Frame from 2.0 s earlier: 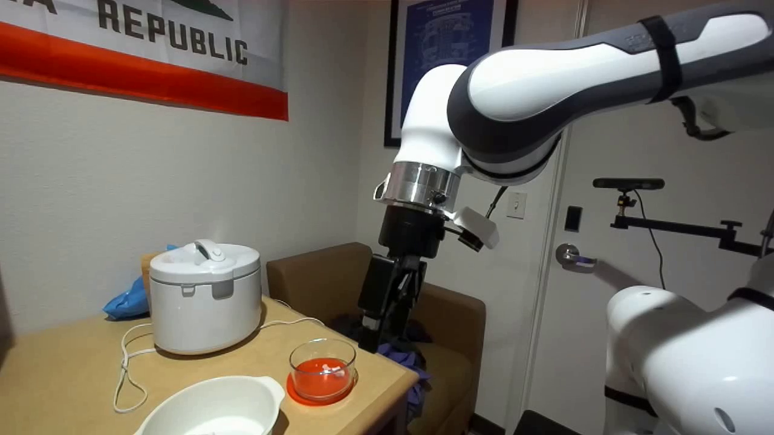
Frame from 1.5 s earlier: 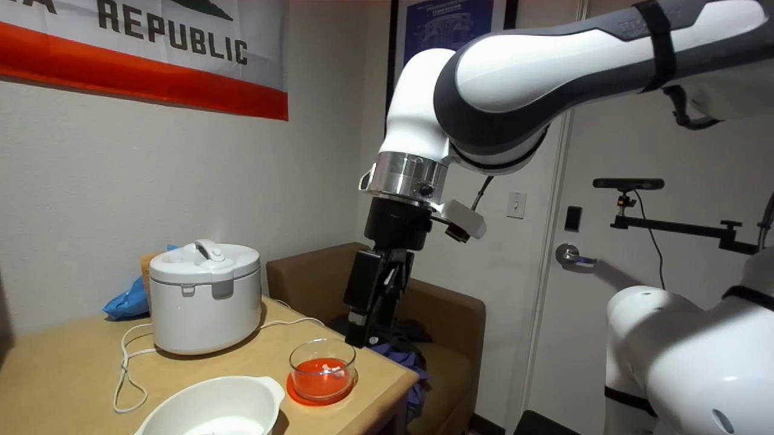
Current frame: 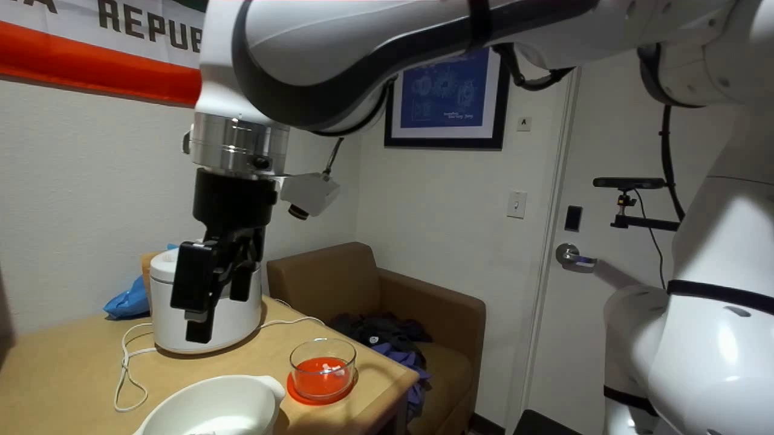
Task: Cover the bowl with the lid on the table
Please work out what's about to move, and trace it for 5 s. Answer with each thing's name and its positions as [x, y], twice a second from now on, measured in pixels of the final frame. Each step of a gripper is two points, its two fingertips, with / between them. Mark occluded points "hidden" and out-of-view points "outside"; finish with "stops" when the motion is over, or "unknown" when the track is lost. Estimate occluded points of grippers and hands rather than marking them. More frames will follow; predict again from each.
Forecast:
gripper: [236, 300]/[200, 337] [168, 325]/[135, 374] [140, 333]/[105, 384] [88, 387]/outside outside outside outside outside outside outside outside

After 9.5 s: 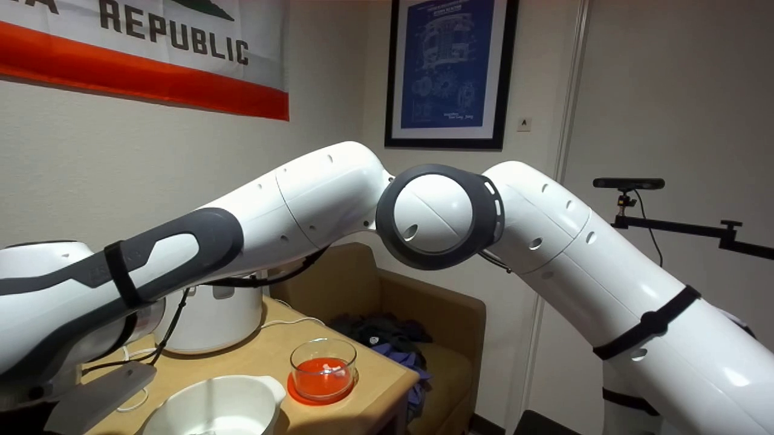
gripper: outside outside outside outside outside outside outside outside outside outside [66, 402]/[36, 425]

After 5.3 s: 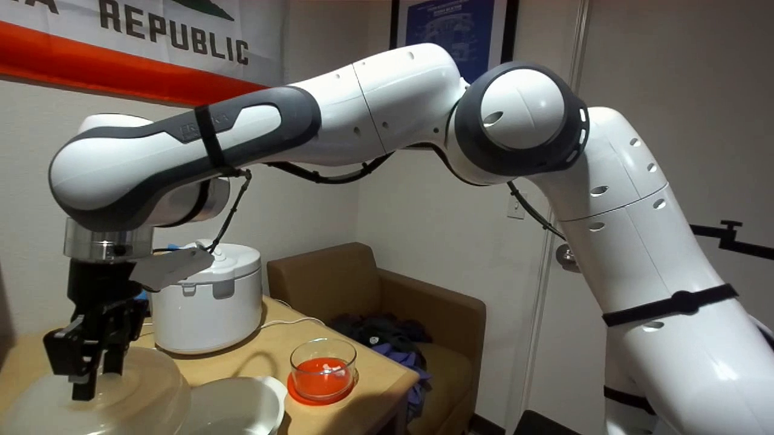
translucent domed lid: [96, 408] [157, 403] [176, 407] [178, 405] [186, 399] [201, 391] [213, 396] [218, 406] stops
gripper: [109, 378]/[84, 396] [170, 372]/[148, 388] [187, 378]/[166, 393] [190, 380]/[169, 395] [194, 369]/[172, 383] [212, 362]/[190, 375] [224, 364]/[203, 376] [226, 383]/[205, 396] [228, 381]/[207, 392] [234, 376]/[204, 393] [234, 358]/[192, 380]

